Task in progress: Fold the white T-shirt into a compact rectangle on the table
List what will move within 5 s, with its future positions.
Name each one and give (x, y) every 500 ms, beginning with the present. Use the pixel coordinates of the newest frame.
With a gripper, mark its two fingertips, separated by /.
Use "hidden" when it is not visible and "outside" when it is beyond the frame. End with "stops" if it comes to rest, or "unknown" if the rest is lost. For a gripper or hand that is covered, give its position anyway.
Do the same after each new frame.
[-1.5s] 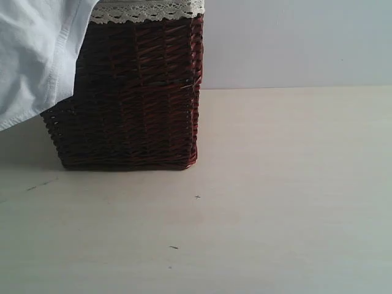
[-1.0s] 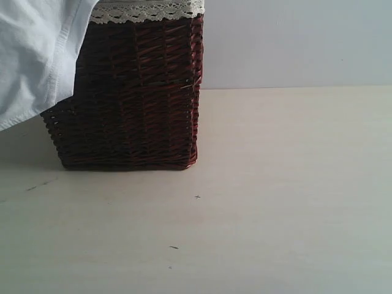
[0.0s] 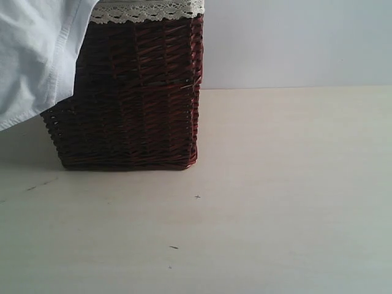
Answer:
robot's left gripper: outside outside outside outside (11, 78)/(12, 78) (53, 96)/(53, 96) (45, 76)/(45, 76) outside stops
robot's right gripper: outside outside outside outside outside (377, 156)/(377, 156) stops

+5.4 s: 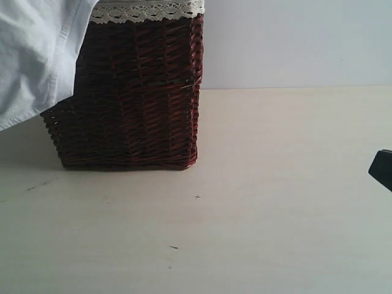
white T-shirt: (37, 54) (37, 54) (37, 54) (37, 53) (38, 52) (34, 40) hidden hidden hidden hidden (44, 160)
brown wicker basket: (113, 81) (113, 81) (113, 81) (113, 81) (113, 81) (113, 81) (108, 85) (102, 94) (97, 103) stops
robot's left gripper: outside outside outside outside/(15, 125) (28, 143)/(52, 107) (37, 74)/(59, 36) outside stops
robot's right gripper: (376, 157)/(376, 157) (376, 157)/(376, 157) (376, 157)/(376, 157) (376, 158)/(376, 158) (364, 156)/(364, 156) (366, 152)/(366, 152) (350, 184)/(350, 184) (339, 206)/(340, 206) (319, 216)/(319, 216) (316, 217)/(316, 216) (274, 183)/(274, 183)

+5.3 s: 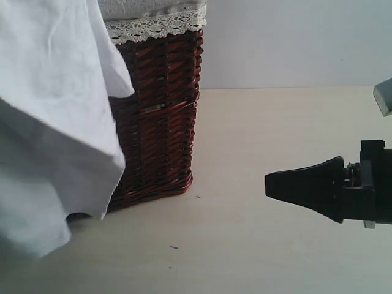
white T-shirt: (54, 126) (75, 165) (133, 206) (153, 248) stops
brown wicker basket: (98, 102) (98, 102) (98, 101) (98, 93) (100, 82) (105, 80) (110, 78) stops
robot's left gripper: outside outside outside (72, 110)/(73, 110) (134, 95)/(134, 95) (86, 115)/(105, 121) (46, 225)/(70, 236) (48, 264)/(71, 276) (56, 262)/(79, 275) (58, 261)/(80, 274) (63, 260)/(85, 271)
robot's right gripper: (266, 181)/(267, 181) (266, 183)/(266, 183) (265, 185)/(265, 185) (264, 194)/(264, 194) (265, 203)/(266, 203) (276, 205)/(276, 205) (251, 249)/(252, 249) (252, 242)/(252, 242) (259, 236)/(259, 236) (293, 183)/(293, 182) (342, 117)/(342, 116)

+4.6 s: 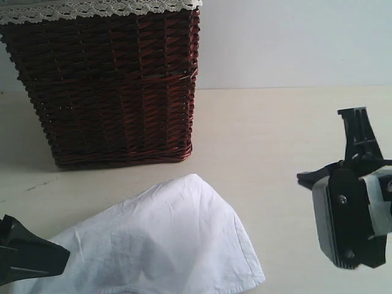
white T-shirt: (153, 248) (153, 248) (153, 248) (153, 248) (153, 248) (142, 236) (131, 225) (120, 213) (99, 194) (79, 175) (58, 156)
robot's left gripper: (59, 261)/(81, 273) (63, 259)/(86, 270) (63, 276)/(83, 293) (54, 291)/outside (55, 291)/outside (60, 289)/outside (111, 218)/(124, 254) (75, 179)/(91, 224) (83, 133)/(101, 177) (89, 134)/(92, 140) outside
robot's right gripper: (299, 177)/(299, 176) (334, 118)/(334, 117) (272, 237)/(272, 237) (260, 265)/(282, 249) (240, 276)/(264, 266) (204, 235)/(205, 234) (172, 103)/(174, 103) (119, 102)/(120, 102) (82, 147)/(83, 147) (68, 124)/(69, 124) (175, 159)/(200, 139)

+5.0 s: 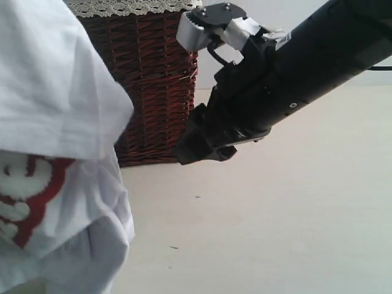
white T-shirt: (58, 156) (76, 141) (70, 159) (68, 164) (69, 156) (69, 152) (72, 152) (116, 165) (145, 159) (173, 152) (196, 147)
robot's right gripper: (175, 159)/(200, 139) (135, 194)/(160, 175) (211, 168)/(228, 139) (195, 228)/(204, 198) (175, 226)/(185, 199) (171, 203)/(173, 199) (178, 170)/(179, 169) (313, 65)/(314, 63) outside stops

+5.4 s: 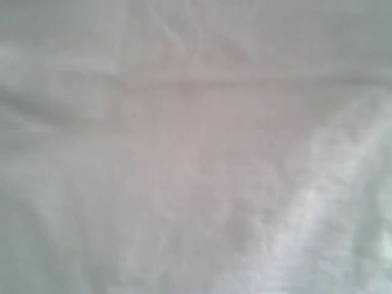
white T-shirt: (196, 147) (195, 189) (191, 203) (187, 217) (185, 225) stops
robot's left gripper: outside outside outside/(5, 76) (9, 174)/(22, 259) (53, 175)/(64, 254) (21, 197)/(5, 279) (16, 220)/outside outside (7, 207)/(6, 219) (11, 225)/(11, 225) outside
robot's right gripper: outside (348, 80)/(351, 79) (320, 121)/(353, 85) (282, 204)/(298, 167) (281, 195)/(285, 186) (292, 190)/(295, 179) (283, 188)/(285, 164) (279, 189)/(282, 165) (275, 187)/(278, 164) (267, 196)/(270, 174) (261, 193)/(265, 171)

